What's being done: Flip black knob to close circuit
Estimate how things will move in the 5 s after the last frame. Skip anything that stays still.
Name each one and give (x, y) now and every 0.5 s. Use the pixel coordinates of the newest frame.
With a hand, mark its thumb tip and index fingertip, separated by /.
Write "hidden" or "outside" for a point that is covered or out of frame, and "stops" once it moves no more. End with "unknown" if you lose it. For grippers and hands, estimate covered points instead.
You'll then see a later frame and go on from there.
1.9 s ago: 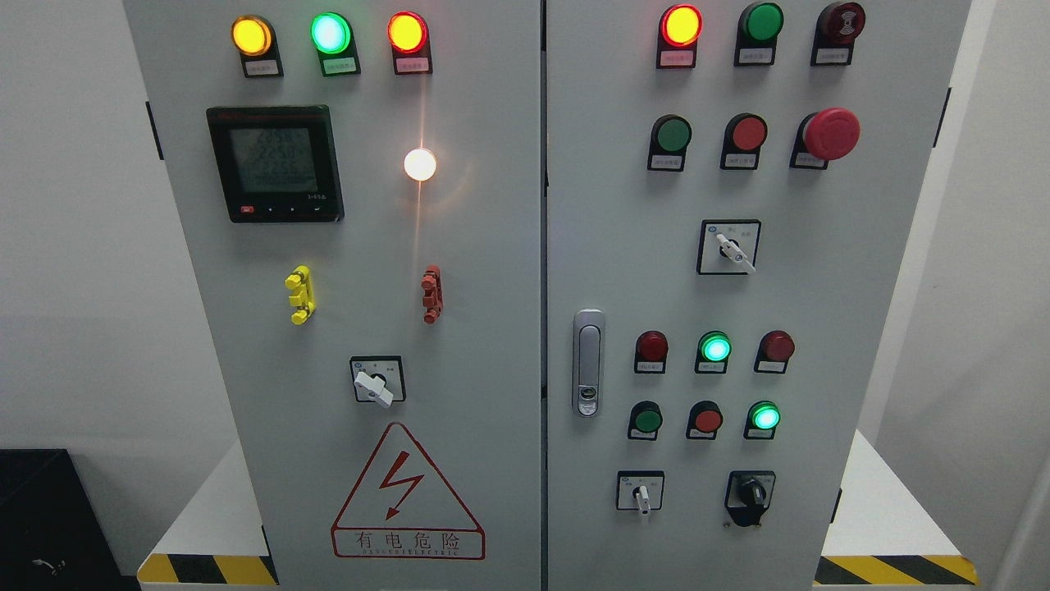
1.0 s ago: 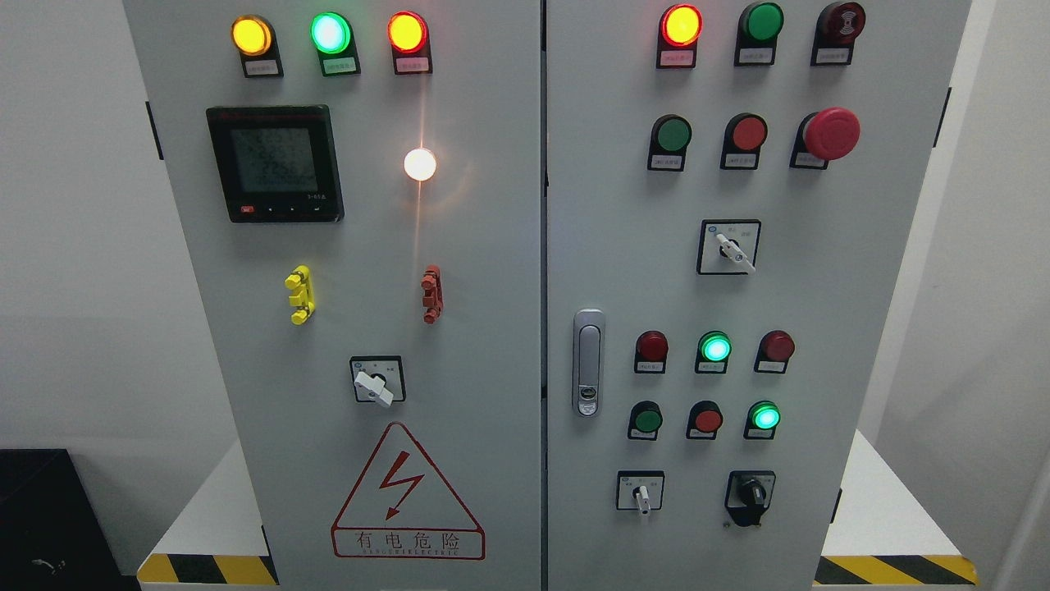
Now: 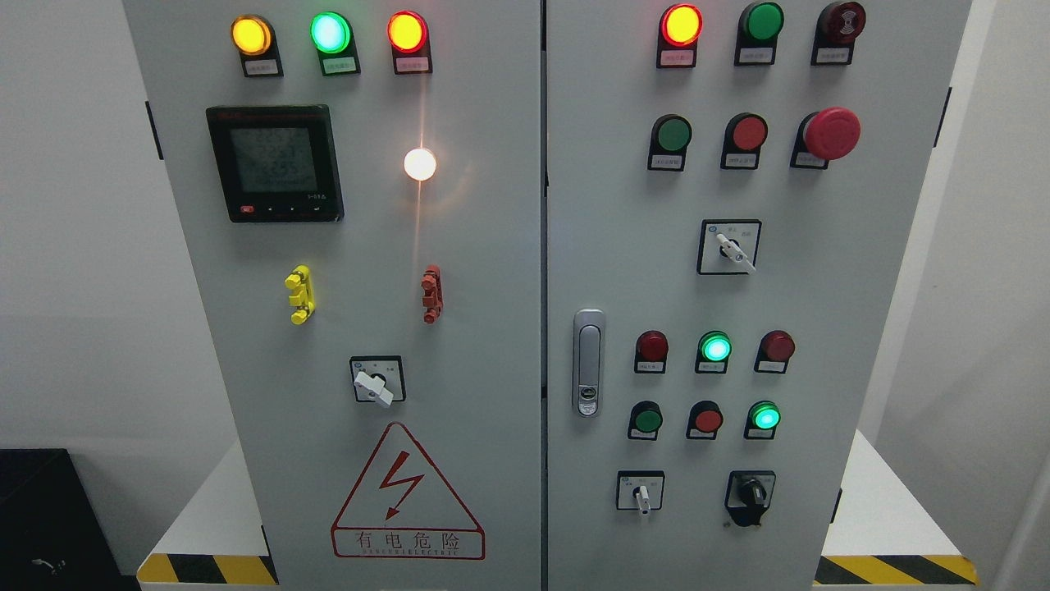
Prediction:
five-fingered robot hand: outside outside outside outside outside outside (740, 571)/(804, 568) (742, 542)/(805, 540) (739, 522)/(802, 522) stops

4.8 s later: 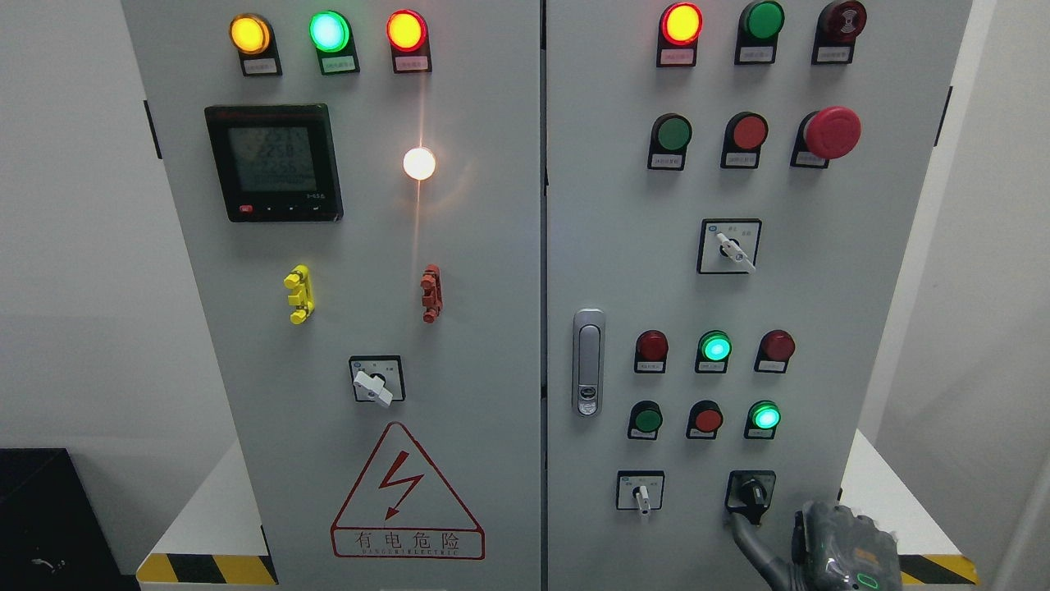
five-fingered robot hand: (735, 515)/(801, 519) (739, 514)/(806, 516) (744, 513)/(811, 513) (754, 515)/(819, 515) (763, 520)/(825, 516) (763, 519)/(824, 514) (758, 518)/(820, 515) (751, 517)/(815, 516) (745, 516)/(811, 517) (740, 526)/(800, 542) (735, 537)/(790, 567)

